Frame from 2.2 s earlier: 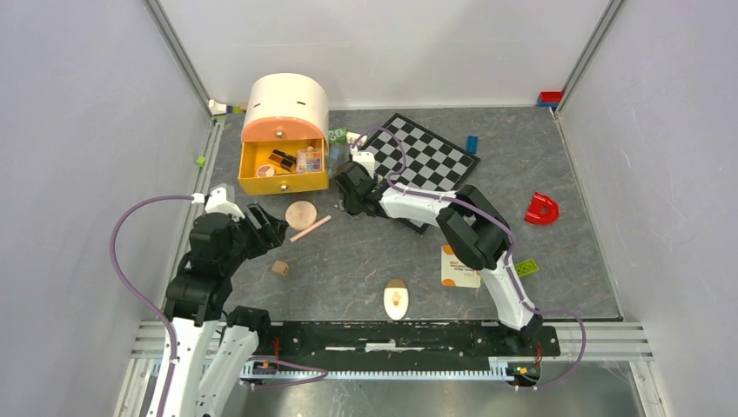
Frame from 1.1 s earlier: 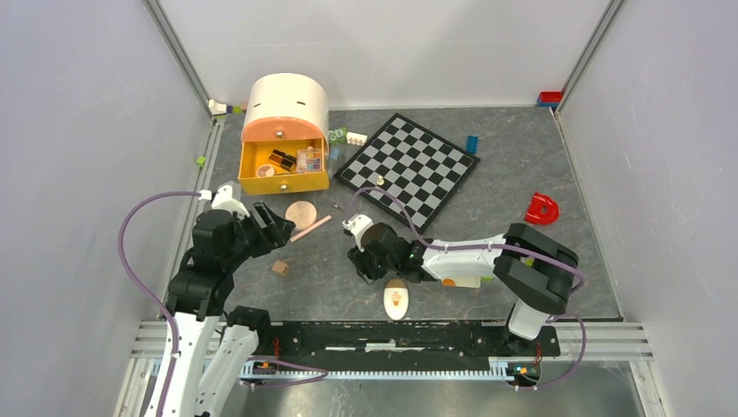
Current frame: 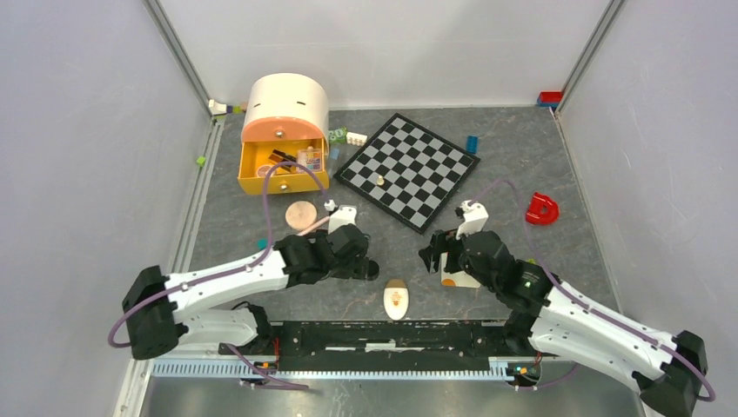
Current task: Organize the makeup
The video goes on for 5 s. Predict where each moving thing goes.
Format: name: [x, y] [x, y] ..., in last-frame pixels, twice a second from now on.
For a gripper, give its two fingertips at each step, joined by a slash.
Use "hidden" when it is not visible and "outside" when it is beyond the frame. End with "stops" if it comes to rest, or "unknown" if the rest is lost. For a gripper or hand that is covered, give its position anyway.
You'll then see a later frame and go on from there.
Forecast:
small black round jar: [370, 270] hidden hidden hidden hidden hidden hidden [264, 161] stops
robot's left gripper: [338, 263]/[366, 266] [351, 269]/[378, 273] [359, 268]/[380, 271] [363, 267]/[379, 269] [360, 241]/[377, 243] [289, 165]/[306, 160] [257, 156]/[271, 148] [256, 164]/[265, 150] stops
robot's right gripper: [420, 251]/[446, 244] [427, 255]/[454, 249] [427, 257]/[454, 251] [429, 258]/[456, 252] [431, 259]/[459, 253] stops

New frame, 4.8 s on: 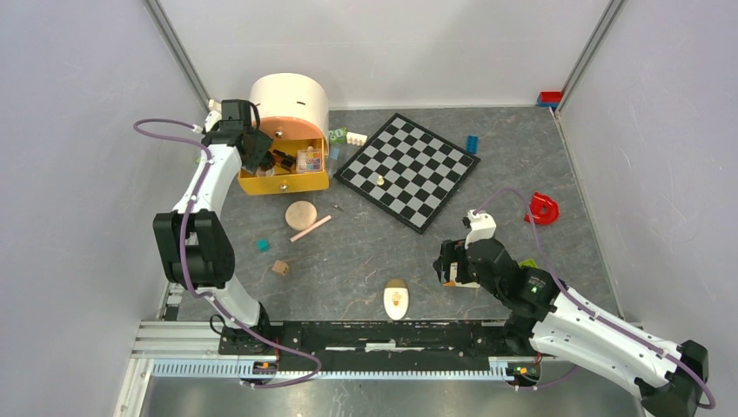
round peach powder puff: [301, 215] [301, 215] [301, 215] [301, 215] [301, 215] [301, 216] [301, 216] [313, 229] [333, 247] [336, 247] [331, 238]
thin pink makeup stick: [310, 228] [310, 228] [310, 228] [310, 228] [310, 228] [310, 229] [311, 230] [321, 240] [336, 255] stops
robot's left gripper: [258, 164]/[268, 147] [252, 155]/[264, 137] [250, 181]/[268, 165] [268, 229]/[283, 215] [280, 234]/[290, 220] [284, 228]/[290, 219] [288, 220]/[288, 220] [305, 237]/[305, 237] [321, 252]/[321, 252] [324, 251]/[324, 251] [317, 238]/[317, 238]

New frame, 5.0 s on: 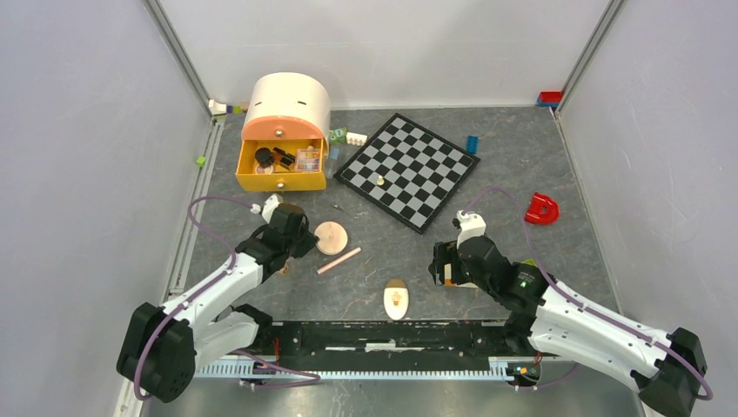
thin pink makeup stick: [339, 259] [339, 259] [338, 258] [339, 259] [343, 264] [346, 259] [328, 219] [307, 179] [297, 161] [292, 153] [290, 155]
robot's left gripper: [316, 238]/[316, 238] [305, 245]/[311, 241] [310, 255]/[327, 249] [324, 260]/[343, 260] [340, 262]/[348, 263] [344, 264]/[346, 264] [336, 210]/[338, 210] [283, 155]/[284, 154] [284, 146]/[285, 144] [289, 153]/[289, 151] [290, 153]/[290, 151]

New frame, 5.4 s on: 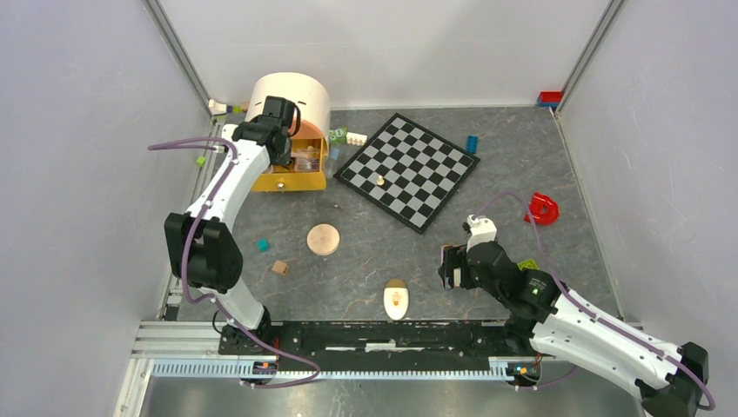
robot's left gripper: [282, 154]/[282, 152] [290, 149]/[290, 148] [292, 155]/[292, 153] [292, 157]/[294, 151] [288, 153]/[292, 140] [287, 148]/[295, 130] [273, 178]/[295, 158] [287, 237]/[312, 222] [307, 250]/[335, 243] stops
robot's right gripper: [440, 270]/[468, 264] [441, 272]/[469, 265] [441, 272]/[470, 266] [441, 272]/[470, 266] [442, 273]/[470, 266] [442, 273]/[470, 266] [440, 272]/[468, 265] [420, 275]/[446, 266] [428, 267]/[458, 262] [457, 255]/[488, 255] [470, 254]/[501, 259]

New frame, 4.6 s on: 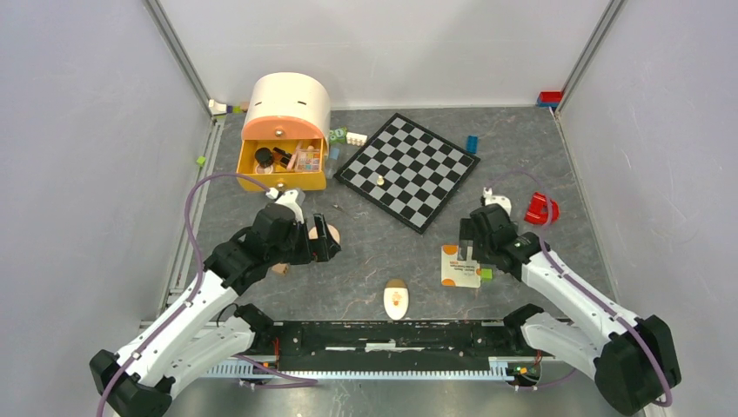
white and orange sachet: [460, 266] [460, 266] [443, 263] stops
small green cube: [485, 273] [485, 273] [467, 270] [467, 270] [467, 270] hidden hidden [467, 270] hidden hidden hidden
robot's left gripper: [309, 250]/[338, 247] [309, 249]/[338, 248] [309, 249]/[338, 248] [293, 242]/[324, 238] [268, 232]/[300, 224] [258, 228]/[290, 218] [263, 217]/[292, 205] [266, 225]/[295, 216] [274, 214]/[300, 200] [277, 199]/[297, 187] [274, 192]/[294, 181]
robot's right gripper: [464, 251]/[495, 253] [468, 260]/[498, 265] [447, 265]/[473, 269] [463, 251]/[492, 254] [431, 248]/[459, 240] [381, 251]/[406, 233] [391, 258]/[416, 240] [363, 244]/[386, 224] [386, 263]/[409, 244] [393, 263]/[417, 244] [407, 259]/[434, 243]

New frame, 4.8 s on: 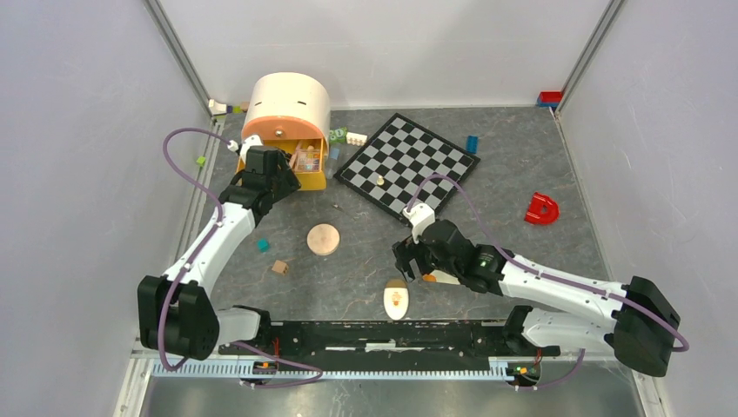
white and orange sachet: [443, 263] [443, 263] [443, 263] [438, 265] [433, 267] [432, 267] [433, 267] [434, 268] [426, 273] [377, 215] [328, 179]
robot's left gripper: [273, 191]/[293, 181] [333, 207]/[355, 205] [394, 245]/[415, 249] [412, 268]/[433, 272] [417, 268]/[438, 271] [420, 268]/[436, 270] [424, 269]/[428, 269] [425, 269]/[425, 269] [417, 271]/[417, 271] [383, 224]/[383, 224] [296, 170]/[296, 170]
robot's right gripper: [397, 263]/[422, 245] [440, 237]/[471, 231] [454, 247]/[478, 247] [450, 256]/[459, 256] [446, 264]/[451, 264] [448, 265]/[448, 265] [448, 265]/[448, 265] [448, 265]/[448, 265] [456, 245]/[470, 245] [461, 246]/[477, 246] [460, 246]/[476, 246]

